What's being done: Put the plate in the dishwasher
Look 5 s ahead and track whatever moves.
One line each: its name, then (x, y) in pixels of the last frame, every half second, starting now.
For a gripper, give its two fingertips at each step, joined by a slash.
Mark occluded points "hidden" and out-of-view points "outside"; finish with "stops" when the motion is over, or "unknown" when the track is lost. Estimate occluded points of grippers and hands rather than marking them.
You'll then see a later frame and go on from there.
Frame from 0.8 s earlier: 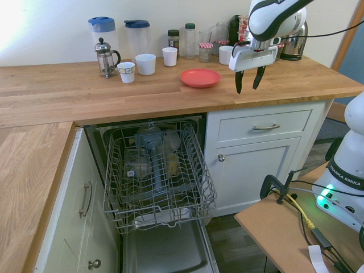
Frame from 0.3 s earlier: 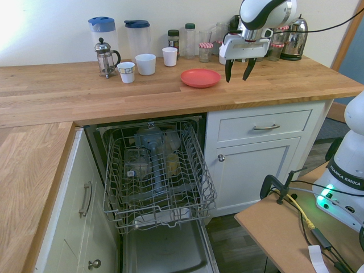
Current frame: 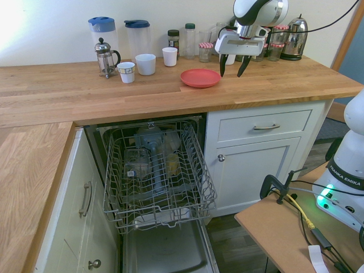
red plastic plate: (200, 78) (200, 78) (200, 78) (200, 78) (199, 78) (196, 73) (193, 62) (187, 66) (174, 66) (156, 75) (137, 85)
robot gripper: (222, 77)/(238, 77) (212, 74)/(227, 79) (208, 74)/(222, 80) (210, 75)/(221, 79) (212, 77)/(218, 78) (213, 71)/(215, 71) (209, 53)/(211, 53) (198, 43)/(200, 42) (179, 41)/(181, 41) (161, 53)/(162, 52) (142, 67)/(143, 66)

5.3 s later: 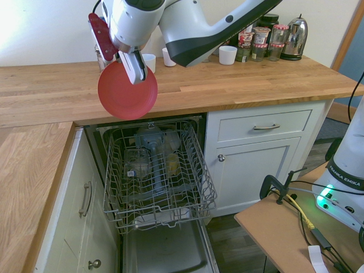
red plastic plate: (127, 90) (129, 113) (136, 140) (141, 151) (138, 157) (134, 163) (135, 167) (135, 172) (135, 178) (135, 184) (135, 188)
robot gripper: (133, 75)/(133, 73) (132, 100)/(132, 98) (137, 130)/(137, 128) (137, 146)/(137, 144) (130, 154)/(130, 152) (127, 161)/(127, 159) (127, 166)/(127, 165) (126, 175)/(126, 172) (127, 182)/(125, 175) (128, 189)/(125, 177) (129, 194)/(124, 179)

